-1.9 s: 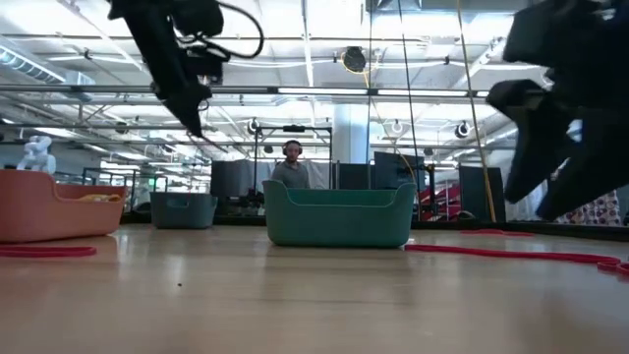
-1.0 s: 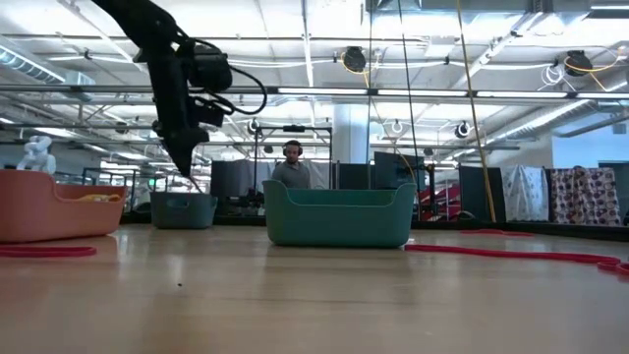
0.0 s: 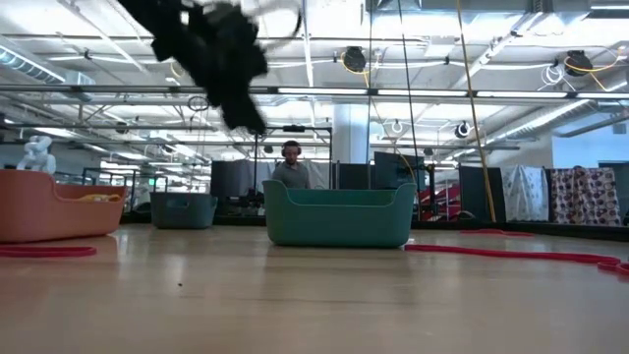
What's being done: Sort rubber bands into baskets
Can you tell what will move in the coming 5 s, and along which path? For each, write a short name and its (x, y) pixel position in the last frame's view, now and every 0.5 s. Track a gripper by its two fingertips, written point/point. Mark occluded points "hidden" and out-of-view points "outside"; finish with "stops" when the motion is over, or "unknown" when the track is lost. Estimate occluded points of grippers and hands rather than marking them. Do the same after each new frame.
red rubber band: (617, 267) (617, 267) (617, 267) (617, 267) (617, 267) hidden (585, 231) (520, 151) (419, 79) (346, 257) (346, 257)
red rubber band: hidden hidden hidden hidden hidden hidden (567, 186) (499, 91) hidden hidden (266, 114)
robot's left gripper: (263, 138)/(261, 131) (358, 13)/outside (564, 160)/(580, 157) (607, 227)/outside outside outside (569, 133)/(569, 134) (472, 53)/(472, 53) outside outside (264, 101)/(264, 101)

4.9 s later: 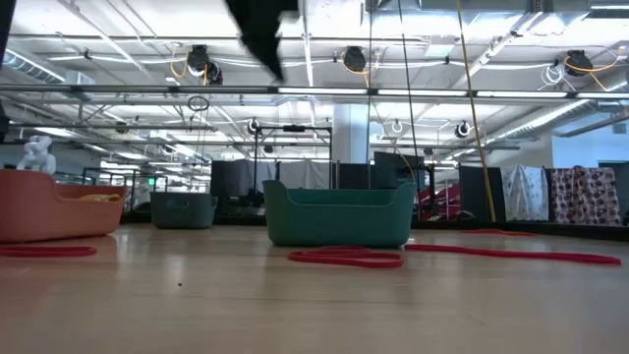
red rubber band: (280, 103) (209, 158) (171, 187) hidden hidden hidden hidden hidden hidden hidden hidden
robot's left gripper: (287, 79)/(287, 79) (206, 143)/(206, 143) (165, 177)/(165, 177) (184, 178)/(185, 178) (196, 178)/(198, 177) (272, 151)/(269, 146) (280, 91)/(272, 84) (268, 38)/(263, 28) (254, 12)/(245, 1) (252, 7)/outside (248, 1)/outside
robot's right gripper: outside outside outside outside outside outside (535, 154)/(546, 152) (527, 164)/(543, 160) (500, 205)/(515, 203) (494, 228)/(509, 226) (503, 245)/(510, 244)

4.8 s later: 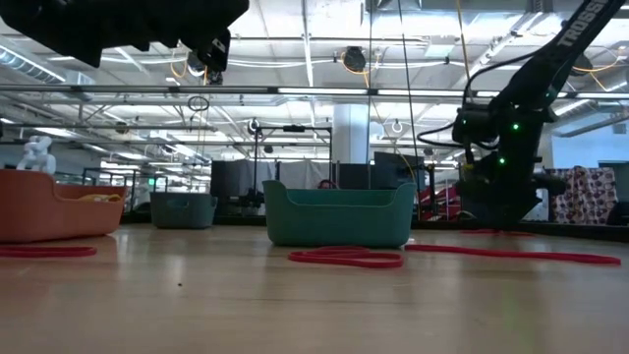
red rubber band: (496, 232) (475, 209) (440, 169) (405, 121) (391, 114) (382, 111) (380, 110) (317, 129) (255, 148) (196, 166) (186, 176)
robot's left gripper: (248, 2)/outside (248, 1)/outside (258, 22)/(248, 13) (322, 40)/(321, 30) (375, 73)/(377, 68) (380, 80)/(382, 77) (376, 68)/(376, 68) (297, 67)/(297, 67) (228, 112)/(228, 112) (204, 142)/(204, 142) (177, 178)/(177, 178)
robot's right gripper: (497, 234)/(507, 232) (502, 230)/(503, 230) (433, 126)/(433, 126) (396, 64)/(396, 64) (386, 51)/(386, 51) (385, 43)/(385, 43) (383, 45)/(382, 49) (391, 73)/(388, 92) (393, 77)/(389, 96) (393, 79)/(390, 99) (395, 83)/(391, 102)

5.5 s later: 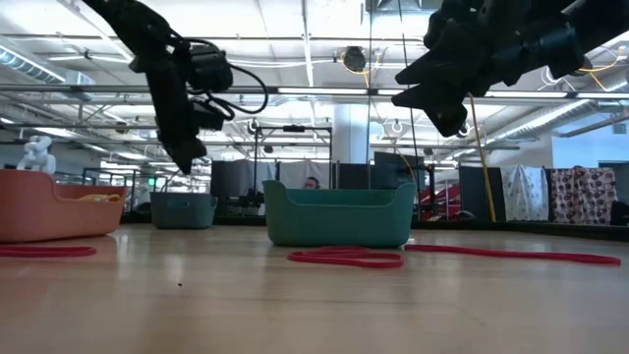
red rubber band: (346, 257) (346, 257) (346, 257) (346, 257) (346, 257) (346, 257) (346, 256) (350, 252) (348, 255) (346, 210) (292, 154)
robot's left gripper: (187, 174)/(187, 174) (186, 177)/(186, 178) (178, 178)/(180, 183) (171, 181)/(175, 183) (222, 108)/(217, 95) (279, 45)/(257, 31) (367, 206)/(350, 211) (336, 253)/(323, 258) (327, 262)/(314, 267) (326, 232)/(325, 232) (302, 63)/(302, 63)
robot's right gripper: (395, 83)/(391, 102) (395, 83)/(391, 102) (395, 83)/(391, 102) (396, 80)/(393, 101) (398, 45)/(392, 69) (427, 15)/(416, 45) (462, 61)/(444, 93) (460, 98)/(440, 124) stops

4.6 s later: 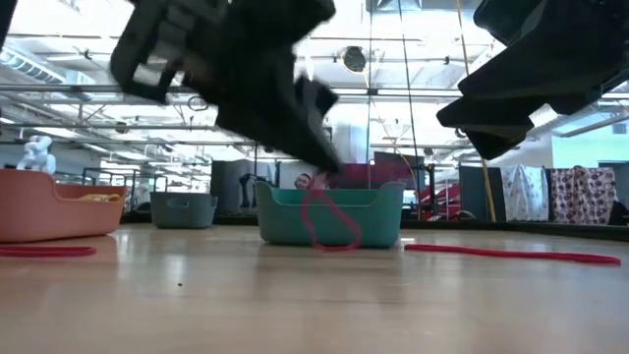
red rubber band: (346, 199) (279, 142) (234, 139) (205, 174) hidden hidden hidden hidden hidden hidden hidden
robot's left gripper: (337, 182)/(336, 182) (286, 66)/(286, 66) (228, 124)/(227, 124) (208, 162)/(208, 162) (176, 190)/(176, 190) (176, 190)/(178, 191) (201, 185)/(203, 186) (256, 139)/(250, 132) (141, 106)/(111, 85) (51, 233)/(14, 232) (1, 269)/outside
robot's right gripper: (460, 96)/(440, 122) (459, 93)/(439, 119) (457, 87)/(437, 114) (460, 98)/(440, 123) (462, 100)/(441, 125) (462, 100)/(441, 125) (461, 99)/(441, 124) (460, 98)/(441, 125) (459, 98)/(442, 126) (457, 89)/(439, 118) (437, 93)/(422, 118)

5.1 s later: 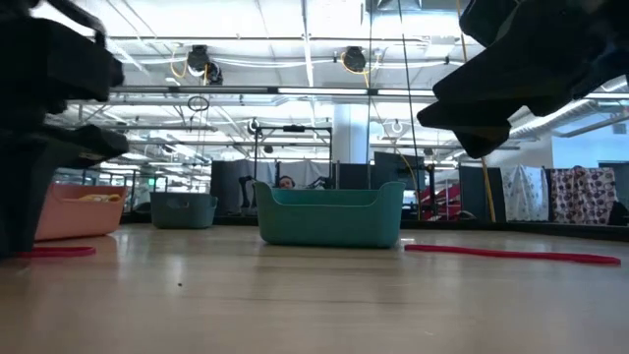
red rubber band: (45, 252) (86, 224) (187, 175) (200, 157) (200, 172) (205, 185) (200, 190) hidden hidden hidden hidden
robot's left gripper: outside (102, 212)/(102, 212) (187, 124)/(187, 124) (199, 117)/(199, 117) (189, 144)/(189, 144) (213, 155)/(213, 155) (205, 175)/(205, 175) (167, 186)/(167, 186) (178, 186)/(178, 186) (176, 184)/(179, 186) (248, 137)/(247, 132)
robot's right gripper: (434, 97)/(420, 121) (433, 99)/(418, 121) (434, 100)/(418, 122) (436, 107)/(420, 127) (436, 109)/(420, 128) (436, 109)/(420, 128) (433, 110)/(418, 129) (431, 112)/(415, 129) (420, 116)/(407, 133) (420, 115)/(408, 133) (519, 218)/(503, 235)

